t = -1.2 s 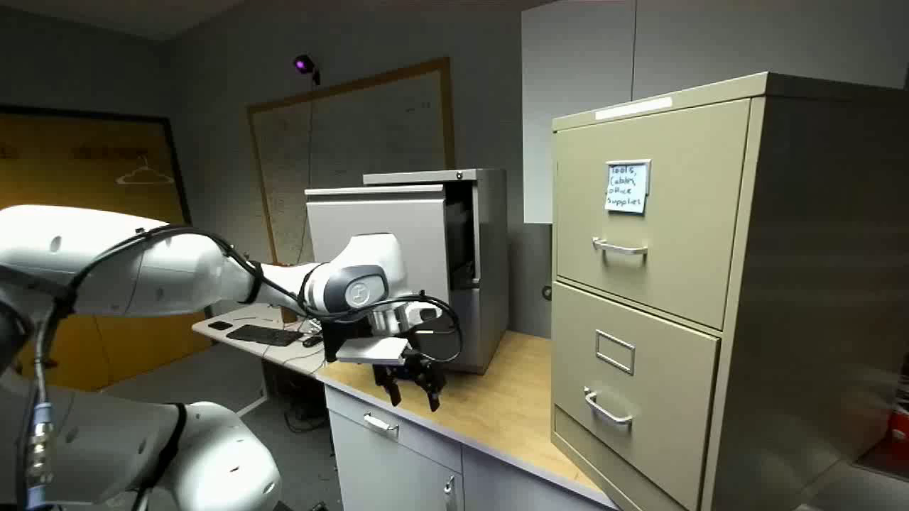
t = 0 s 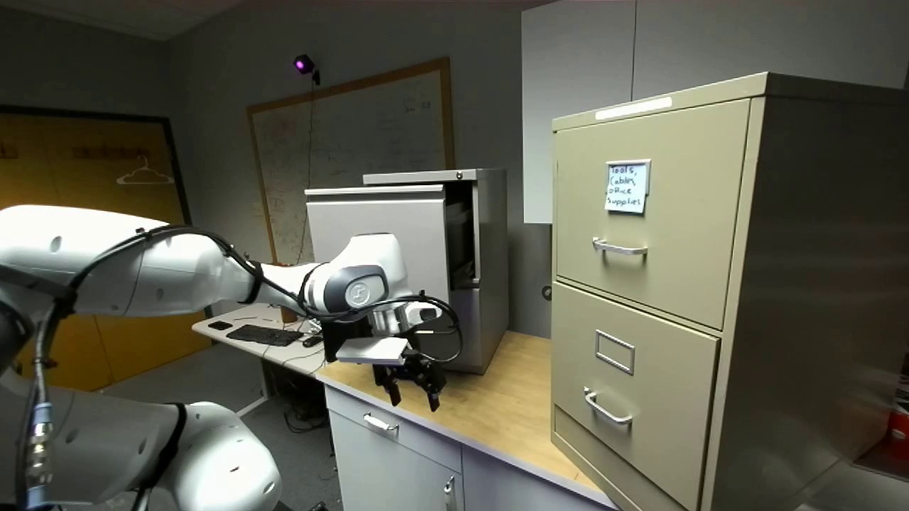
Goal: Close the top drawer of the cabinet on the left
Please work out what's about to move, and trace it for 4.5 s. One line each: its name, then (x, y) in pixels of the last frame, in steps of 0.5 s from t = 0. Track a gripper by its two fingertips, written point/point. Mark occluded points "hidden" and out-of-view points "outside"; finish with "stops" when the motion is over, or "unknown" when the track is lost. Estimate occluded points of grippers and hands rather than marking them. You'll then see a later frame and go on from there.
gray metal drawer: (388, 247) (388, 247) (388, 247) (388, 247) (388, 247) (389, 246) (395, 244) (403, 240) (412, 236) (419, 233)
gripper: (436, 409)/(400, 405) (438, 396)/(402, 394) (438, 345)/(416, 348) (432, 290)/(430, 291) (419, 244)/(416, 245) (405, 225)/(403, 226) (404, 220)/(402, 221) (405, 218)/(403, 219) (418, 214)/(417, 215) (440, 221)/(438, 222)

